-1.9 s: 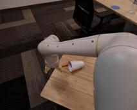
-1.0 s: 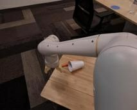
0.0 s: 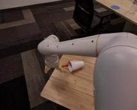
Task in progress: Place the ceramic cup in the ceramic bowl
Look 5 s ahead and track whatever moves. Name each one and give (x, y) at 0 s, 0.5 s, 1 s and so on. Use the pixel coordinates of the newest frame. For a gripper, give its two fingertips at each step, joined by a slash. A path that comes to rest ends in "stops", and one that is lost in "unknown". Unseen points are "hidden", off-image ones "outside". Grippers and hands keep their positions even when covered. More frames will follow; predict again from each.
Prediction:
robot's right gripper: (48, 72)/(61, 70) (48, 72)/(61, 70) (48, 72)/(61, 70) (48, 72)/(61, 70) (48, 72)/(61, 70) (52, 69)/(65, 68) (60, 66)/(73, 65) (65, 65)/(78, 64) (67, 65)/(79, 63) (70, 66)/(82, 63) (71, 66)/(80, 64)

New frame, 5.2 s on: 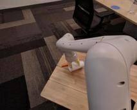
white cup: (76, 66) (74, 64) (73, 61) (73, 60) (73, 60) (82, 58) (98, 56) (109, 60) (114, 64) (113, 65) (111, 66)
orange toy carrot: (67, 65) (65, 64) (63, 61) hidden (49, 60) stops
robot's right gripper: (73, 65)/(77, 64) (73, 62)/(74, 62) (75, 54)/(76, 54) (76, 54)/(77, 54) (76, 54)/(77, 54) (86, 52)/(87, 51) (105, 50)/(106, 50) (119, 55)/(120, 55) (121, 60)/(122, 61) (116, 61)/(117, 62) (117, 65)/(118, 65)

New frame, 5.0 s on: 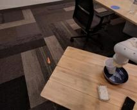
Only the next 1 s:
white cup: (111, 66) (112, 67) (114, 68)
robot's right gripper: (117, 65)/(118, 65) (113, 63)/(123, 68) (110, 62)/(127, 69)

